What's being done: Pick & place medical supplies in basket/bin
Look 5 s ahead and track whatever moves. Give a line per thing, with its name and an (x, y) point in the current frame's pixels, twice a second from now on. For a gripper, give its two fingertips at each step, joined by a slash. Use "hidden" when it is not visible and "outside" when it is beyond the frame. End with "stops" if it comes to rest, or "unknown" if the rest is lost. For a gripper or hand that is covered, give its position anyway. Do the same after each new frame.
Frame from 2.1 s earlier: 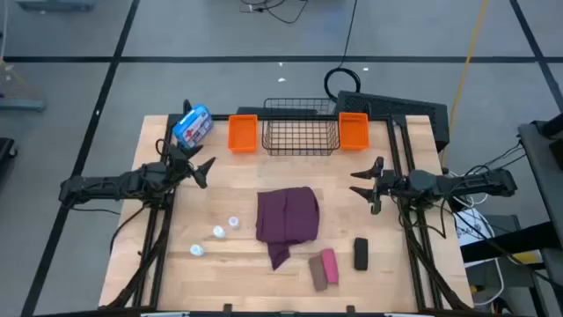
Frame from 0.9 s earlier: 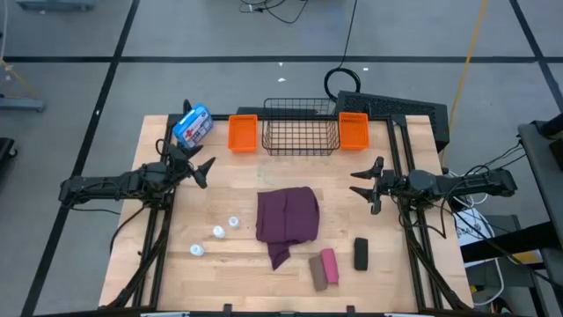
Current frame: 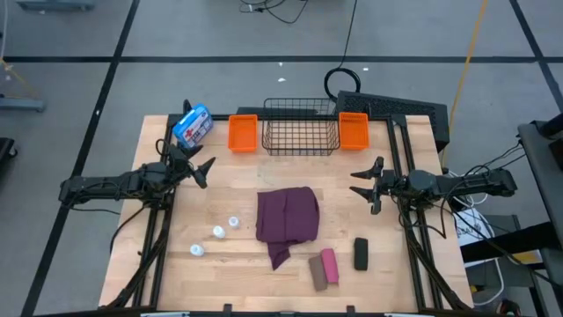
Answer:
black bandage roll: (361, 254) (361, 254) (361, 254) (361, 254) (361, 254) (361, 254) (361, 254) (361, 254) (360, 253) (356, 247) (353, 242)
robot's right gripper: (350, 186)/(352, 175) (350, 186)/(352, 175) (350, 186)/(352, 175) (351, 190)/(350, 182) (357, 179)/(353, 174) (368, 254)/(352, 231) (347, 264)/(352, 245) (353, 258)/(366, 250) (354, 255)/(365, 246) (355, 257)/(360, 251) (347, 238)/(348, 234)

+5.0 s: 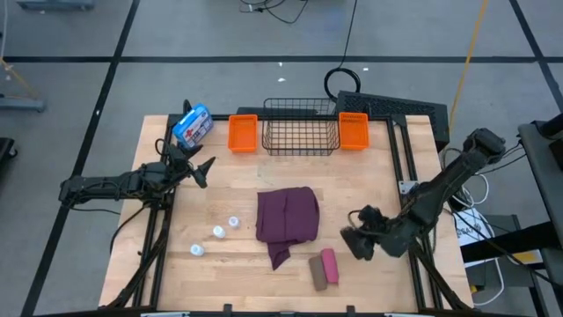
black bandage roll: (353, 242) (344, 203) (345, 167) (352, 132) (359, 124) (360, 130) stops
robot's right gripper: (347, 238)/(348, 234) (341, 197)/(343, 191) (336, 157)/(340, 152) (352, 108)/(358, 106) (356, 117)/(361, 116) (355, 125)/(360, 124) (354, 125)/(361, 124) (353, 125)/(362, 124) (353, 123)/(363, 121) (332, 121)/(339, 118) (308, 165)/(312, 156)

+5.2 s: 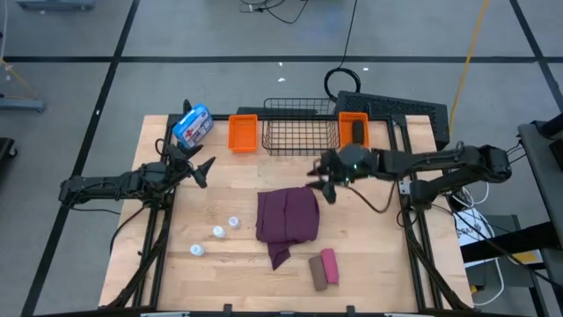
pink bandage roll: (330, 266) (330, 266) (330, 266) (330, 266) (330, 266) (331, 263) hidden (334, 226) stops
robot's right gripper: (305, 185)/(307, 176) (314, 243)/(309, 230) (329, 298)/(320, 284) (314, 269)/(317, 256) (322, 261)/(329, 253) (330, 261)/(338, 254) (328, 225)/(334, 220) (329, 213)/(335, 207) (329, 227)/(338, 217) (326, 231)/(338, 222) (325, 222)/(336, 211)

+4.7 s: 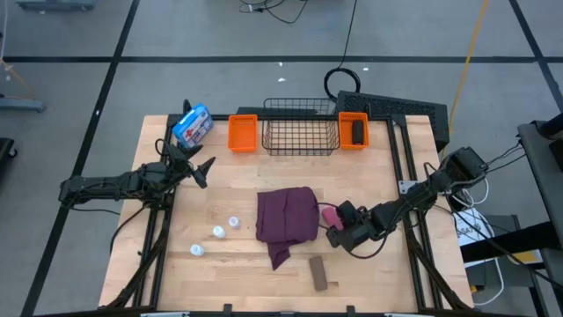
pink bandage roll: (335, 223) (334, 222) (335, 210) (335, 194) (333, 168) (334, 145) (340, 127) (345, 119) (347, 121) stops
robot's right gripper: (326, 228)/(338, 219) (325, 218)/(336, 208) (329, 216)/(334, 209) (328, 192)/(333, 185) (324, 167)/(329, 158) (328, 138)/(334, 131) (338, 118)/(346, 113) (340, 114)/(348, 110) (346, 114)/(354, 112) (346, 118)/(355, 116) (349, 117)/(358, 115)

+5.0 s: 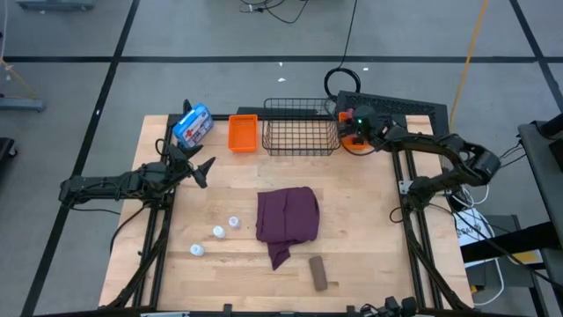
robot's right gripper: (349, 117)/(358, 115) (357, 116)/(365, 115) (353, 119)/(362, 117) (348, 125)/(357, 123) (347, 125)/(357, 122) (346, 125)/(358, 122) (338, 124)/(347, 121) (327, 144)/(332, 136) (312, 189)/(313, 179) (307, 239)/(303, 226) (305, 233)/(308, 218)

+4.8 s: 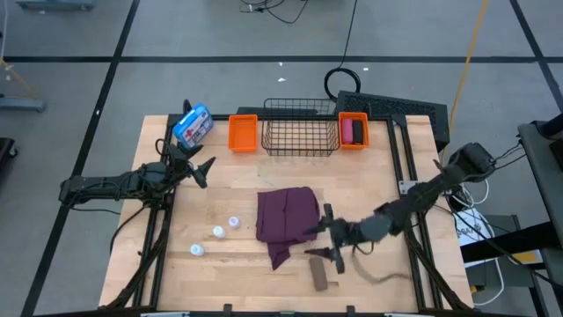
folded purple cloth: (287, 220) (287, 220) (287, 220) (284, 220) (274, 221) (274, 220) (273, 209) (275, 180) (280, 150) (280, 119) (280, 115)
robot's right gripper: (303, 247)/(301, 231) (308, 228)/(317, 216) (308, 215)/(318, 212) (302, 213)/(310, 212) (289, 214)/(297, 211) (293, 211)/(295, 209) (290, 203)/(290, 202) (298, 176)/(298, 175) (306, 146)/(306, 146) (307, 114)/(307, 113) (300, 108)/(300, 108)

